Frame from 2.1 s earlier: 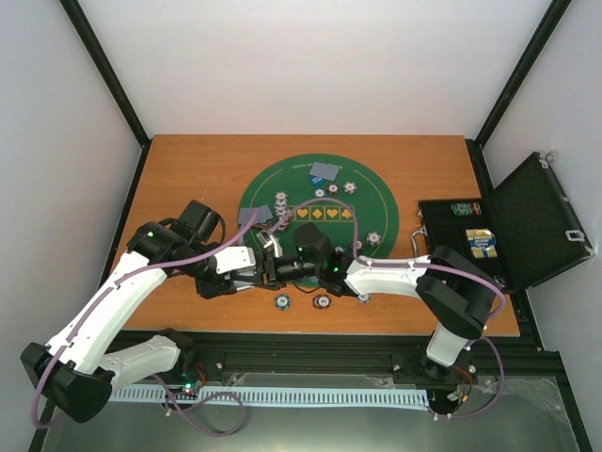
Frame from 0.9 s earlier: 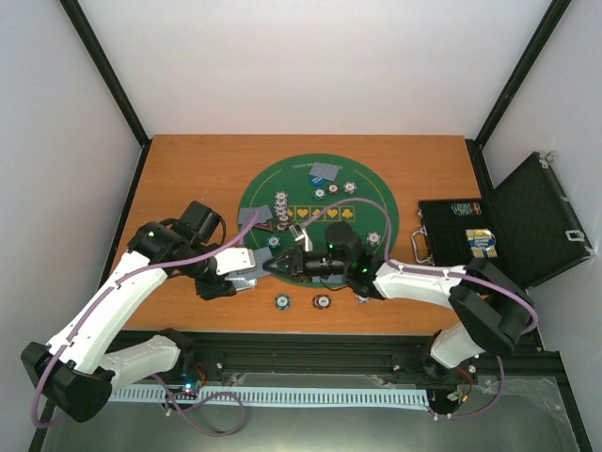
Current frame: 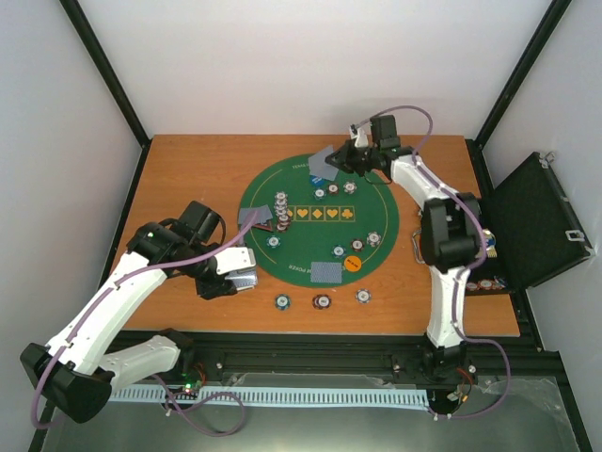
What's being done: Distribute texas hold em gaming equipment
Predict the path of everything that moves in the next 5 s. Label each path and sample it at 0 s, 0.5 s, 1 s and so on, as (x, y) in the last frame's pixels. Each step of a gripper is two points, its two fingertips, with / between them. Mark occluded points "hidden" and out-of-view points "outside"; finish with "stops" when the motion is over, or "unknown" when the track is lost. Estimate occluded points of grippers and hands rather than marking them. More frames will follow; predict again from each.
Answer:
blue-backed playing card: (323, 161) (322, 170) (321, 175) stops
blue-backed playing card: (241, 274) (243, 272) (245, 270) (245, 270) (245, 270) (246, 271) (246, 271) (248, 270) (251, 268) (266, 259) (314, 248)
robot's right gripper: (325, 162)/(325, 162) (326, 171)/(328, 172) (330, 168)/(343, 176) (301, 246)/(319, 251) (275, 273)/(287, 278) (255, 271)/(266, 275) (239, 267)/(249, 273) (240, 269)/(248, 275) (255, 266)/(260, 269) (269, 257)/(269, 257) (326, 247)/(326, 247)

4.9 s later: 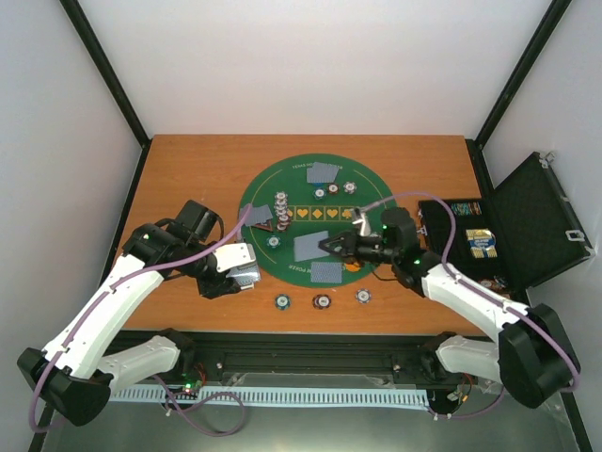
blue-backed playing card: (311, 246) (332, 270) stops
robot's right gripper: (319, 245)/(320, 245) (339, 266)/(340, 266) (339, 268)/(345, 273) (326, 254)/(343, 261) (261, 268)/(273, 272) (237, 270)/(247, 276) (240, 271)/(248, 276) (250, 265)/(259, 271) (230, 274)/(238, 280) (238, 272)/(243, 277) (252, 269)/(256, 272)

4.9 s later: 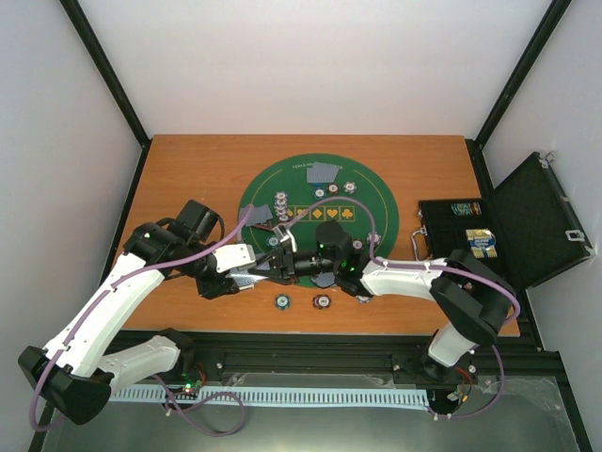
red eight playing card: (250, 269) (267, 259) (299, 210) (312, 209) hidden hidden (306, 219) stops
robot's right gripper: (249, 270)/(254, 273) (264, 262)/(265, 263) (297, 213)/(298, 213) (309, 211)/(309, 210) (307, 218)/(308, 214) (304, 234)/(318, 213) (287, 231)/(317, 225) (263, 268)/(278, 273) (244, 273)/(257, 279) (227, 274)/(237, 281) (242, 271)/(248, 276)

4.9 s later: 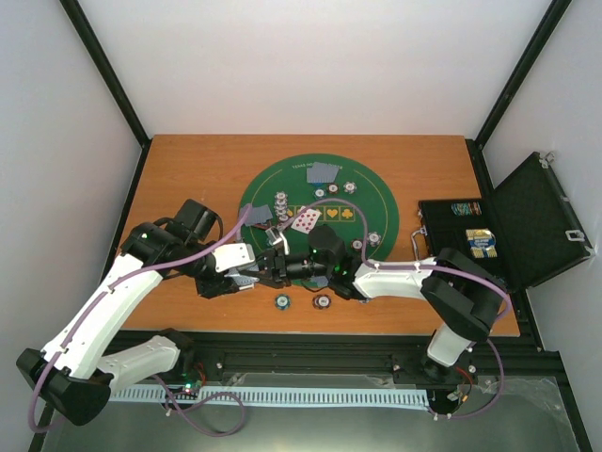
red low-number playing card: (244, 271) (248, 270) (266, 255) hidden hidden hidden hidden (313, 221) stops
robot's right gripper: (240, 271)/(246, 276) (251, 269)/(255, 272) (270, 258)/(270, 258) (304, 201)/(305, 200) (313, 213)/(313, 213) (307, 228)/(314, 215) (292, 220)/(324, 202) (265, 263)/(287, 266) (240, 273)/(256, 280) (231, 271)/(240, 279) (235, 272)/(237, 274)

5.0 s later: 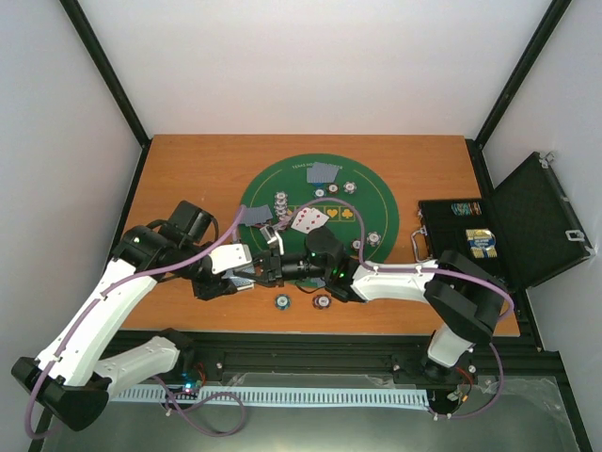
deck of blue-backed cards: (237, 274) (236, 276) (234, 282) (235, 289) (234, 287) stops
blue-backed playing card: (240, 274) (241, 276) (243, 284) (240, 288) (238, 287) stops
robot's left gripper: (230, 271)/(235, 290) (231, 268)/(237, 293) (231, 268)/(238, 303) (233, 280)/(237, 311) (231, 281)/(235, 305) (228, 278)/(232, 303) (229, 277)/(233, 302) (230, 266)/(236, 302) (230, 273)/(234, 305) (228, 276)/(232, 301) (228, 275)/(231, 300)
robot's right gripper: (235, 272)/(237, 274) (238, 274)/(239, 276) (242, 286)/(243, 287) (234, 288)/(236, 289) (233, 290)/(234, 291) (231, 288)/(232, 289) (232, 285)/(234, 287) (233, 286)/(234, 287) (232, 285)/(233, 286) (230, 285)/(235, 290) (233, 282)/(240, 287)

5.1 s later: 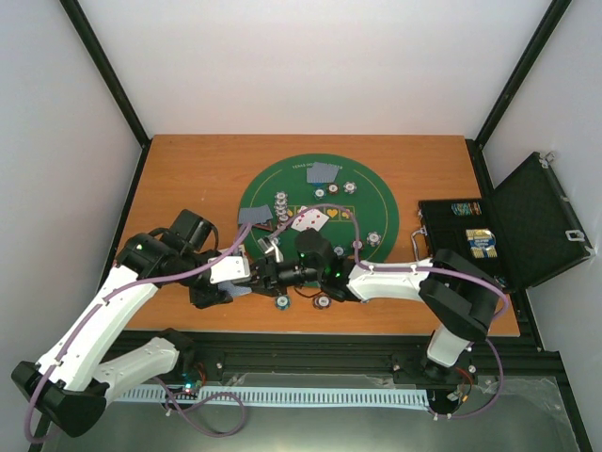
blue-backed playing card: (236, 283) (236, 283) (236, 283) (238, 282) (242, 281) (244, 281) (256, 296) (258, 302) stops
robot's right gripper: (235, 281)/(241, 286) (237, 277)/(247, 284) (225, 286)/(233, 291) (237, 281)/(241, 284) (246, 277)/(248, 278) (250, 273)/(259, 278) (250, 274)/(256, 277) (247, 273)/(258, 280) (252, 274)/(263, 281) (226, 284)/(238, 290) (234, 281)/(242, 286)

